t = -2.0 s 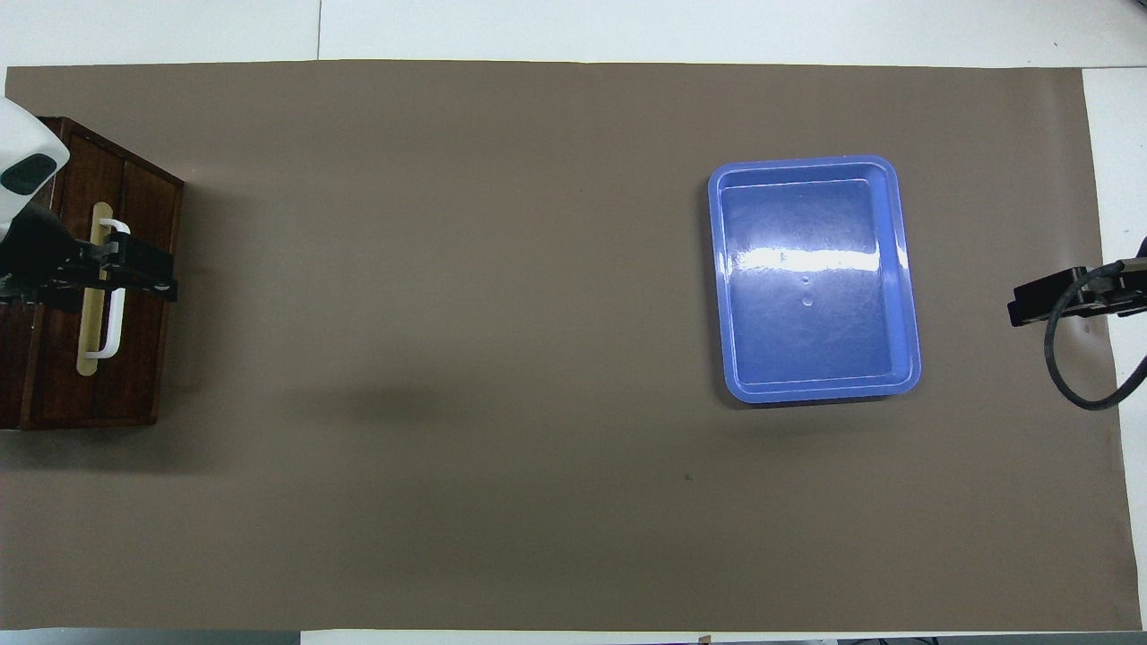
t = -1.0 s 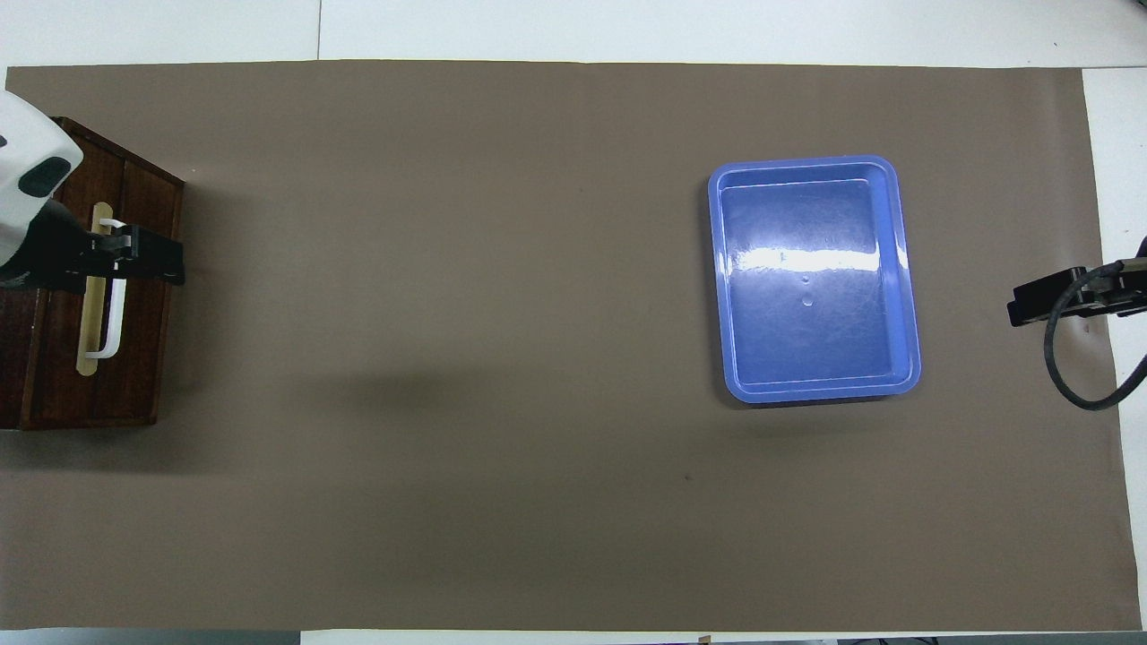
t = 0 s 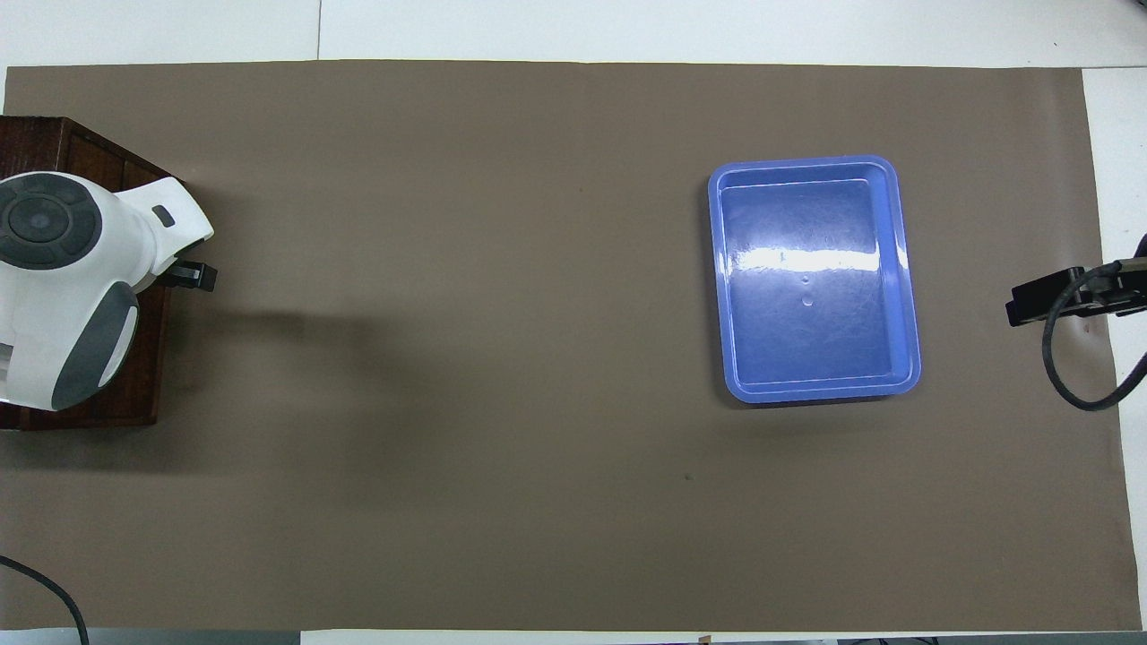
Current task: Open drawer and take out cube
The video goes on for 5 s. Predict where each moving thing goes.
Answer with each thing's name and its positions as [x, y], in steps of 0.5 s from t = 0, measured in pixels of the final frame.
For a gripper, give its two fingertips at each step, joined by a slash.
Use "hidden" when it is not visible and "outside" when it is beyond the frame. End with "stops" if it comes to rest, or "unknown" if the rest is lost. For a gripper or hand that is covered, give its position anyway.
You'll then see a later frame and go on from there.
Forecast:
wooden drawer with white handle: [79, 285] [79, 285] [118, 284] [136, 283] stops
yellow cube: hidden hidden hidden hidden [136, 315] [136, 315] [136, 315] [136, 315] [136, 315] [140, 322] [107, 262]
robot's left gripper: [189, 275]/[105, 260] [197, 286]/[117, 268] [309, 280]/[235, 270] [321, 284]/[247, 275] [279, 241]/[195, 257] [141, 222]/[89, 290] [94, 247]/[90, 325] [97, 279]/[120, 350] [113, 294]/[137, 361] [120, 307]/[134, 346] [77, 249]/[92, 295]
robot's right gripper: [1116, 303]/[1017, 313] [1115, 303]/[1016, 313] [1115, 303]/[1015, 313] [1115, 303]/[1015, 313] [1115, 303]/[1015, 313] [1115, 303]/[1015, 313] [1115, 303]/[1015, 313] [1116, 303]/[1016, 313] [1111, 307]/[1012, 313] [1039, 348]/[950, 318] [897, 377]/[834, 312]

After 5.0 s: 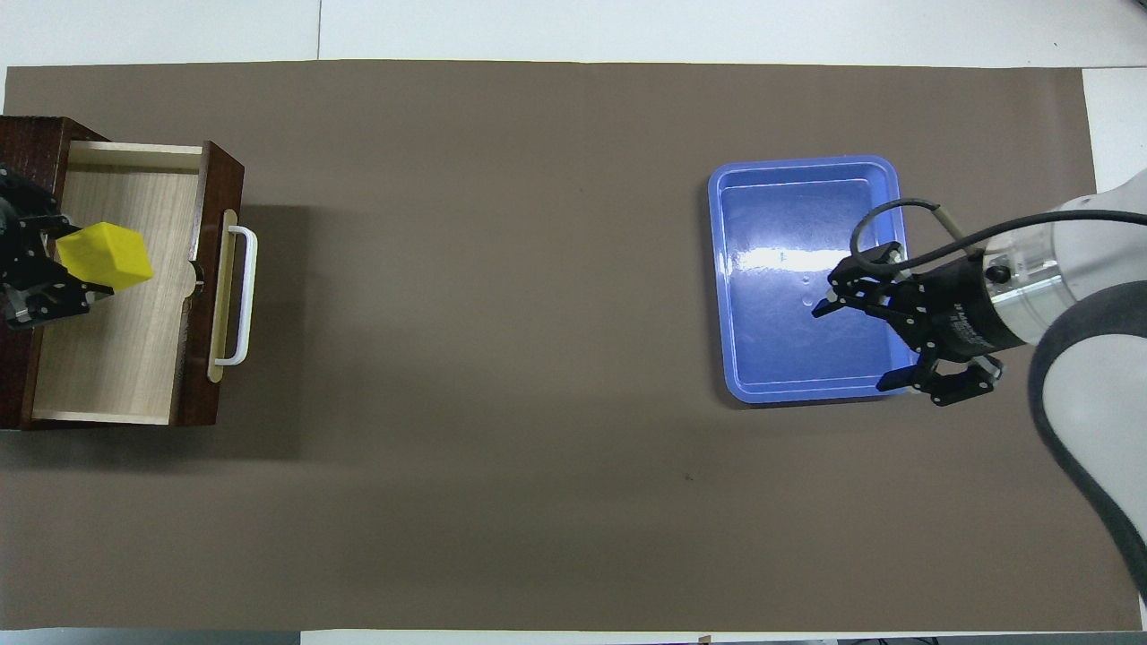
yellow cube: [104, 256] [433, 297] [522, 319] stops
robot's left gripper: [83, 243]/[97, 290] [395, 266]/[403, 310] [493, 299]/[503, 340] stops
robot's right gripper: [881, 378]/[820, 311] [646, 364]/[624, 285] [574, 381]/[559, 304] [586, 374]/[572, 297] [592, 358]/[577, 283] [567, 373]/[544, 301] [558, 354]/[544, 280] [547, 363]/[532, 291] [538, 361]/[524, 289] [528, 365]/[514, 294] [526, 354]/[516, 300]

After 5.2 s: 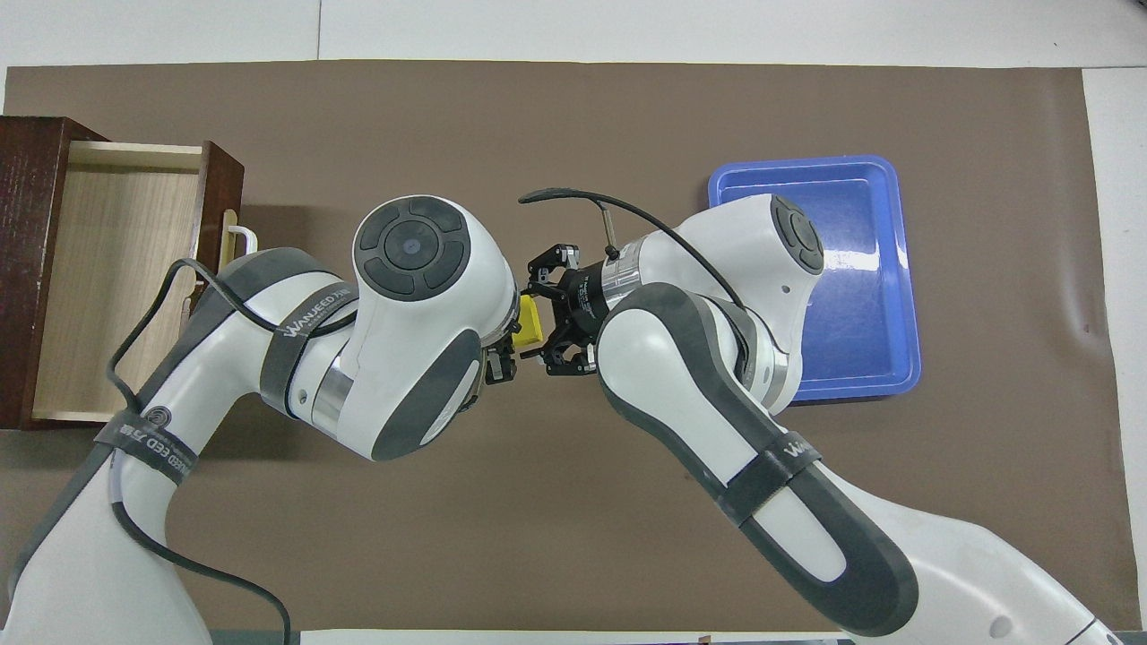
wooden drawer with white handle: [136, 283] [136, 283] [136, 283] [136, 283] [129, 281] [95, 284] [79, 285] stops
yellow cube: [520, 321] [520, 322] [517, 320] [552, 285] [663, 229] [760, 256] [807, 284] stops
robot's left gripper: [496, 304]/[504, 345] [496, 305]/[504, 346] [449, 258]/[465, 332] [292, 221]/[315, 290] [222, 221]/[241, 290] [125, 221]/[138, 292] [96, 230]/[97, 302] [174, 237]/[134, 309] [163, 273]/[83, 327] [166, 307]/[74, 324] [171, 304]/[79, 307]
robot's right gripper: [525, 352]/[516, 300] [524, 345]/[516, 302] [524, 343]/[516, 301] [543, 314]/[538, 271] [665, 253]/[662, 210] [783, 266]/[777, 227] [809, 307]/[802, 271] [810, 313]/[803, 277] [814, 320]/[800, 258] [826, 293]/[800, 231] [919, 272]/[852, 234]

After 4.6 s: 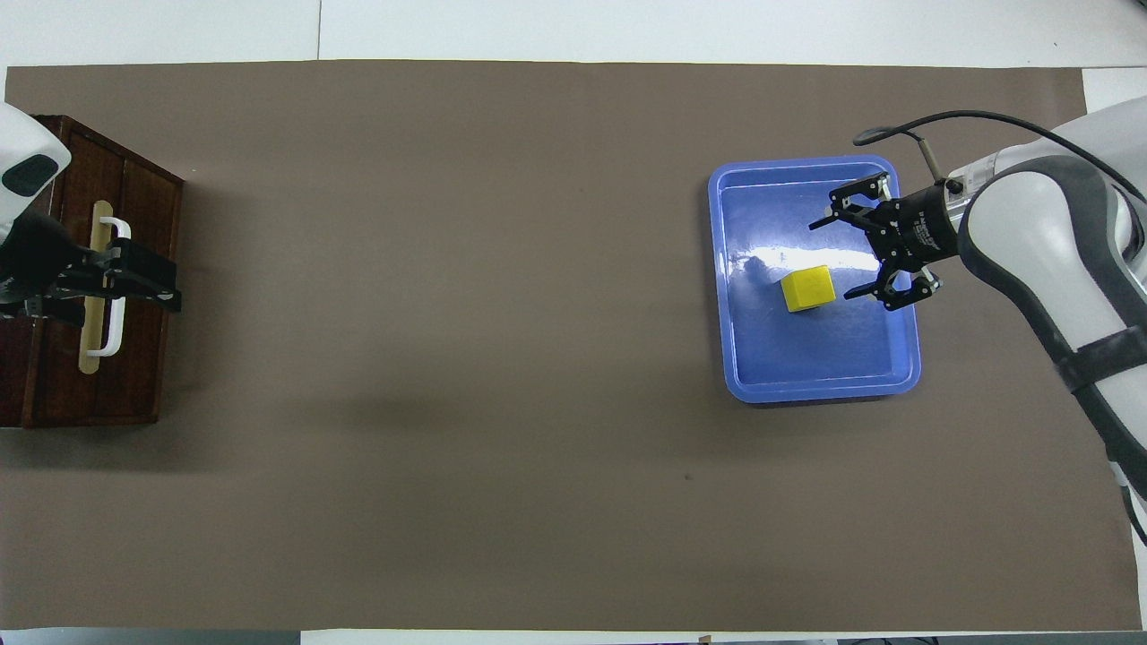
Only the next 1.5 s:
robot's left gripper: [172, 303]/[81, 317] [168, 304]/[75, 306] [181, 304]/[86, 303] [166, 296]/[69, 296]
robot's right gripper: [843, 290]/[811, 227] [940, 268]/[867, 239] [1072, 289]/[976, 300] [1092, 319]/[994, 331]

